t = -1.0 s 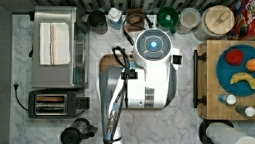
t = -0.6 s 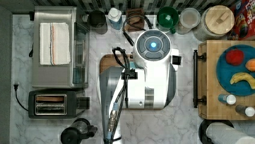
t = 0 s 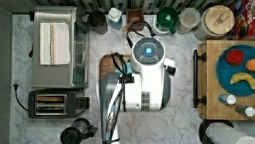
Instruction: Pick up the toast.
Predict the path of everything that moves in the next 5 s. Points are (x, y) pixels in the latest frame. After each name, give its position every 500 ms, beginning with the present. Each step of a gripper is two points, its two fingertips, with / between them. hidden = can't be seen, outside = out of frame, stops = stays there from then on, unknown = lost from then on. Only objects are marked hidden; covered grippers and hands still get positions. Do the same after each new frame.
gripper: (144, 75)/(142, 72) (128, 81)/(127, 78) (106, 85)/(105, 82) (78, 98)/(77, 94) (59, 105)/(59, 94) (50, 102)/(51, 81) (48, 107)/(50, 86) (51, 113)/(54, 94) (53, 104)/(54, 97) (52, 101)/(53, 96) (53, 100)/(53, 96)

